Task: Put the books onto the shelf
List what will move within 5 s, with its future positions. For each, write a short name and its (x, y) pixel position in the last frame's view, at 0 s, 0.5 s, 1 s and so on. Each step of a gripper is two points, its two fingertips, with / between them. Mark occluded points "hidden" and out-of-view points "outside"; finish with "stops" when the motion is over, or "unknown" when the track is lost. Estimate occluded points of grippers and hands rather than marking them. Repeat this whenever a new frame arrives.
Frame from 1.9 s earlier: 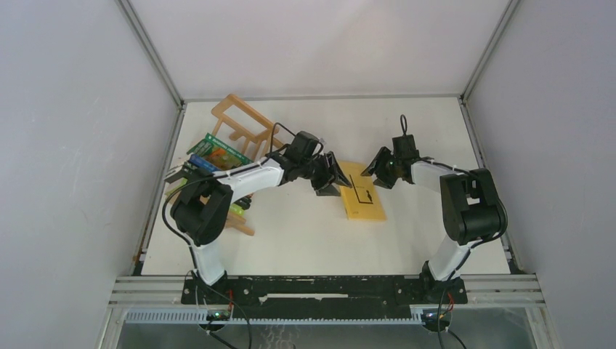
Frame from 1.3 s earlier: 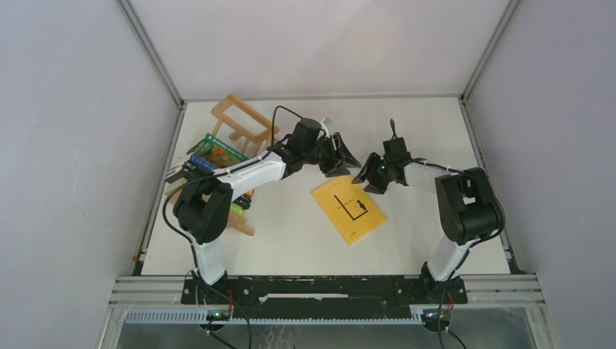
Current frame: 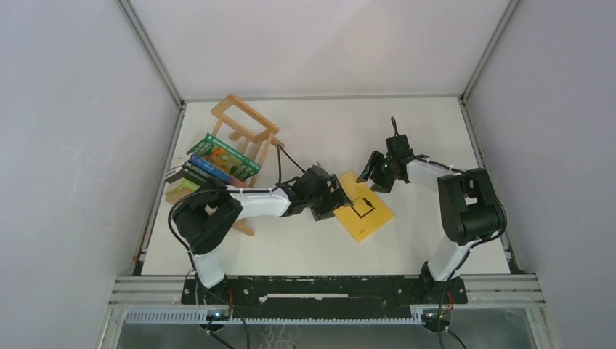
yellow book: (360, 205) (354, 202) (349, 199) (349, 191) (349, 189) (349, 187) (351, 185) (352, 184) (349, 183) (326, 183) (326, 183)
robot's left gripper: (334, 215)/(352, 205) (332, 208)/(349, 197) (326, 195)/(343, 186) (327, 183)/(344, 174) (330, 178)/(345, 168) (333, 174)/(346, 165) (341, 168)/(351, 160) (352, 164)/(359, 157) (395, 200)/(398, 197) (370, 197)/(377, 195) (312, 193)/(331, 190)

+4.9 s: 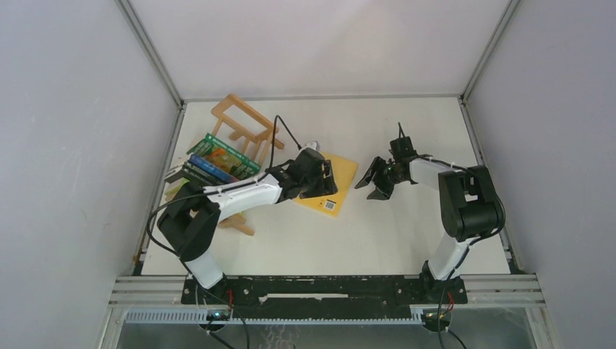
yellow book: (326, 183) (326, 183) (326, 183) (327, 184) (329, 183) (334, 183) (341, 184) (348, 185) (338, 164) (298, 122) (262, 121)
robot's left gripper: (318, 192)/(336, 189) (291, 181)/(312, 177) (294, 182)/(314, 178) (307, 185)/(321, 183) (310, 187)/(323, 186) (321, 194)/(332, 192) (319, 200)/(332, 199) (326, 206)/(342, 204) (307, 169)/(326, 164) (262, 165)/(279, 152) (240, 190)/(255, 175)
robot's right gripper: (357, 188)/(368, 197) (353, 184)/(364, 193) (345, 175)/(357, 184) (341, 176)/(353, 183) (338, 177)/(351, 183) (333, 181)/(343, 185) (338, 193)/(342, 195) (346, 197)/(347, 198) (346, 176)/(348, 176) (295, 122)/(297, 121) (265, 127)/(267, 125)

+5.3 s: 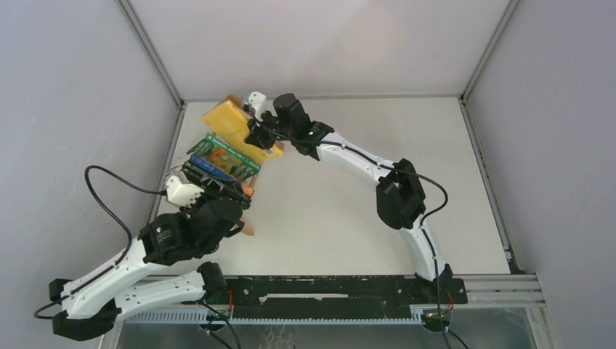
yellow book: (241, 130) (240, 130) (231, 139) (230, 144) (228, 150) (228, 156) stops
robot's left gripper: (224, 196)/(238, 180) (219, 201)/(233, 185) (219, 202)/(233, 186) (217, 204)/(230, 189) (218, 204)/(230, 188) (217, 203)/(230, 187) (212, 201)/(225, 184) stops
robot's right gripper: (248, 137)/(250, 135) (244, 138)/(245, 135) (236, 148)/(237, 146) (228, 158)/(231, 150) (224, 160)/(229, 149) (228, 146)/(233, 133) (244, 116)/(255, 107) (268, 121)/(280, 122) (265, 133)/(277, 136) (264, 137)/(273, 141) (264, 144)/(270, 146)

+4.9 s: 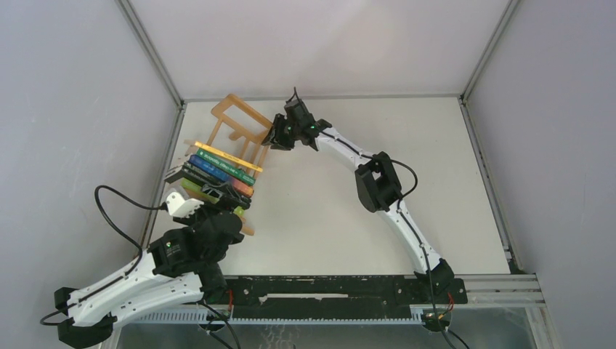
yellow book: (228, 156) (228, 156) (230, 158) (238, 160) (260, 157) (289, 154) (309, 154) stops
wooden book rack: (230, 165) (230, 165) (232, 166) (240, 167) (261, 164) (290, 161) (311, 162) stops
dark green book: (225, 167) (225, 167) (227, 168) (235, 170) (255, 165) (282, 161) (301, 161) stops
blue and orange book: (220, 175) (220, 175) (222, 176) (228, 178) (245, 172) (272, 166) (290, 165) stops
black book: (217, 182) (217, 182) (217, 183) (222, 184) (239, 177) (264, 170) (281, 168) stops
black book: (212, 187) (212, 187) (213, 188) (217, 189) (234, 182) (259, 174) (276, 171) stops
lime green book: (209, 197) (209, 197) (210, 197) (214, 198) (229, 189) (253, 180) (269, 177) stops
robot's left gripper: (209, 199)/(228, 182) (209, 199)/(227, 182) (208, 201)/(227, 184) (211, 202)/(230, 185) (215, 206)/(235, 190) (223, 204)/(244, 189) (233, 194)/(254, 179) (232, 189)/(252, 173) (232, 190)/(248, 172) (239, 190)/(247, 173) (251, 186)/(254, 177)
robot's right gripper: (264, 144)/(271, 147) (265, 143)/(267, 144) (268, 141)/(270, 143) (282, 147)/(284, 149) (308, 150)/(309, 152) (339, 155)/(340, 157) (361, 162)/(361, 165) (365, 163)/(366, 169) (363, 174)/(370, 183) (344, 144)/(346, 144) (330, 142)/(330, 142)

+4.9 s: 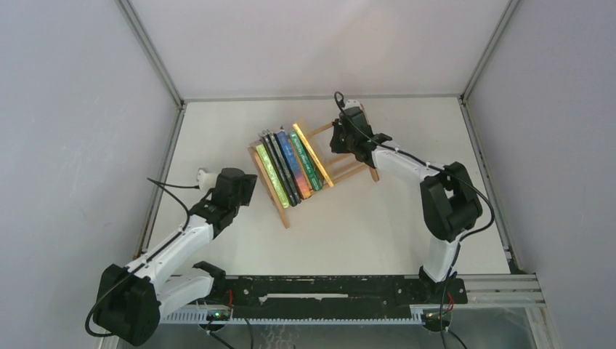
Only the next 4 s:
robot's left gripper: (250, 187)/(254, 176) (258, 183)/(258, 180) (260, 183)/(260, 183) (264, 188)/(264, 188) (265, 187)/(265, 187) (264, 188)/(264, 188) (263, 188)/(263, 188) (255, 202)/(263, 187) (246, 194)/(257, 173)
robot's right gripper: (333, 143)/(333, 143) (319, 149)/(319, 149) (315, 153)/(315, 153) (309, 157)/(309, 157) (306, 158)/(306, 158) (303, 157)/(303, 157) (305, 156)/(305, 156) (310, 152)/(319, 152) (314, 145)/(329, 144)

